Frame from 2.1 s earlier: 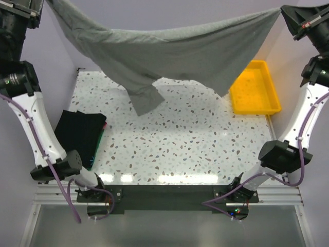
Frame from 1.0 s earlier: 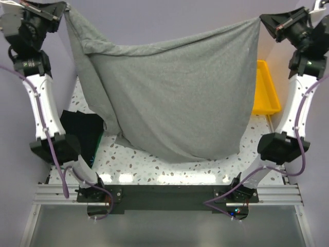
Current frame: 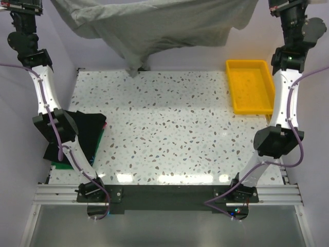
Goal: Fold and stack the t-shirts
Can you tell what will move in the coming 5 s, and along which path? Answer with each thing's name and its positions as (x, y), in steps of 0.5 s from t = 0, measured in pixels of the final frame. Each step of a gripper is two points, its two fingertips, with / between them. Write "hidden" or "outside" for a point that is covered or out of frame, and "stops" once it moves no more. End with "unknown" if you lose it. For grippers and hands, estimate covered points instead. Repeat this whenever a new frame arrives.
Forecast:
grey t-shirt: (153, 22) (161, 69) (164, 96) (164, 103) (165, 105) (166, 107) (167, 108) (168, 106) (168, 102) stops
robot's left gripper: outside (81, 55)/(81, 55) (95, 101)/(95, 101) (94, 128)/(94, 128) (93, 136)/(93, 136) (85, 135)/(85, 135) (89, 132)/(89, 132) (100, 112)/(100, 112) (101, 106)/(101, 106) (100, 99)/(100, 99) (99, 97)/(99, 97)
robot's right gripper: outside (229, 83)/(229, 83) (224, 114)/(224, 114) (230, 130)/(230, 130) (240, 137)/(240, 137) (242, 141)/(242, 141) (239, 133)/(239, 133) (233, 123)/(233, 123) (234, 120)/(234, 120) (237, 118)/(237, 118) (236, 116)/(236, 116)

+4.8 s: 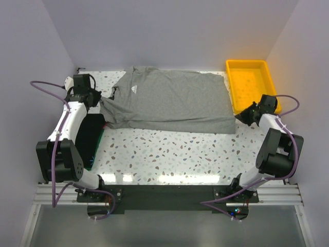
robot's left gripper: (99, 97)/(99, 97) (99, 97)/(99, 97) (99, 94)/(99, 94) (101, 93)/(101, 93) (100, 92)/(100, 92) (102, 90)/(102, 90) (105, 88)/(112, 80) (123, 106)/(128, 102) (117, 113)/(121, 109) (119, 115)/(122, 111) (121, 110)/(121, 110)
robot's right gripper: (236, 116)/(236, 116) (236, 115)/(236, 115) (236, 114)/(236, 114) (236, 113)/(236, 113) (237, 113)/(237, 113) (237, 112)/(237, 113) (231, 104)/(236, 111) (197, 110)/(204, 114) (190, 116)/(197, 119) stops

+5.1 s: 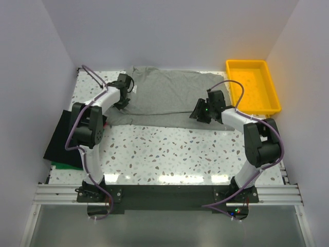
robot's left gripper: (122, 108)/(122, 108) (124, 93)/(124, 93) (128, 87)/(128, 87) (129, 87)/(129, 87) (127, 84)/(130, 82) (125, 86)/(128, 83) (131, 108)/(131, 108) (128, 114)/(128, 114) (124, 115)/(124, 115) (117, 115)/(117, 115) (110, 119)/(110, 119)
robot's right gripper: (190, 117)/(197, 119) (191, 117)/(197, 119) (191, 117)/(198, 119) (192, 117)/(199, 119) (184, 115)/(191, 117) (170, 112)/(174, 112) (164, 114)/(168, 113) (162, 108)/(167, 107) (164, 103)/(169, 102) (176, 101)/(185, 101) (172, 108)/(178, 108)

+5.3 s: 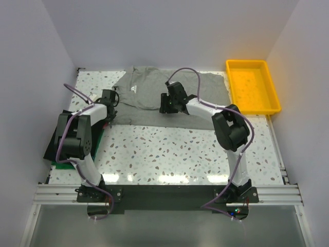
grey t-shirt: (169, 99) (169, 99) (169, 99) (169, 99) (169, 99) (169, 99) (169, 101) (169, 108) (170, 115) (169, 119) (168, 119)
robot's left gripper: (109, 119)/(109, 119) (109, 119)/(109, 119) (109, 119)/(109, 119) (110, 113)/(111, 112) (131, 101)/(133, 100) (135, 111)/(138, 110) (132, 117)/(134, 116) (129, 130)/(131, 129) (124, 141)/(126, 140) (118, 114)/(121, 112) (109, 124)/(112, 121)
robot's right gripper: (161, 111)/(167, 111) (155, 107)/(160, 107) (155, 101)/(160, 101) (182, 88)/(190, 90) (214, 98)/(220, 101) (210, 113)/(214, 116) (207, 119)/(212, 122) (210, 135)/(215, 138) (212, 144)/(217, 148) (205, 132)/(211, 135) (203, 127)/(209, 130)

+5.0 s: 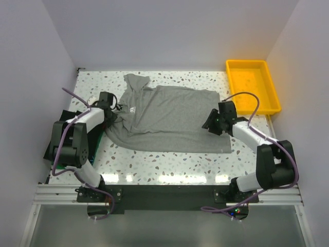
stack of folded shirts, black on top: (75, 139) (72, 143) (69, 146) stops
robot's left gripper: (110, 123)/(112, 121) (102, 127)/(104, 124) (100, 133)/(101, 129) (103, 105)/(107, 101) (118, 87)/(124, 84) (126, 90)/(130, 89) (121, 89)/(122, 89) (111, 87)/(112, 87) (108, 88)/(108, 88) (106, 89)/(107, 89) (106, 89)/(106, 89)
robot's right gripper: (203, 127)/(209, 130) (203, 129)/(209, 132) (204, 130)/(210, 134) (202, 117)/(208, 120) (195, 98)/(201, 101) (197, 94)/(202, 97) (198, 97)/(203, 99) (201, 97)/(206, 100) (211, 86)/(216, 90) (212, 90)/(217, 93) (211, 90)/(212, 91)

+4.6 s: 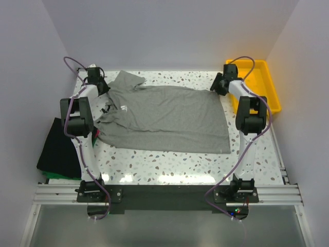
robot's left gripper: (106, 90)/(106, 90) (106, 89)/(106, 89) (106, 87)/(106, 87) (106, 86)/(106, 86) (106, 85)/(106, 85) (107, 83)/(108, 83) (108, 83)/(108, 83) (104, 83)/(107, 81) (100, 68)/(107, 64) (112, 84)/(124, 80) (111, 83)/(122, 81)
robot's right gripper: (211, 90)/(217, 93) (213, 89)/(213, 90) (218, 92)/(219, 93) (218, 89)/(219, 90) (219, 81)/(222, 84) (211, 88)/(215, 91) (214, 88)/(214, 88) (216, 86)/(219, 87) stops

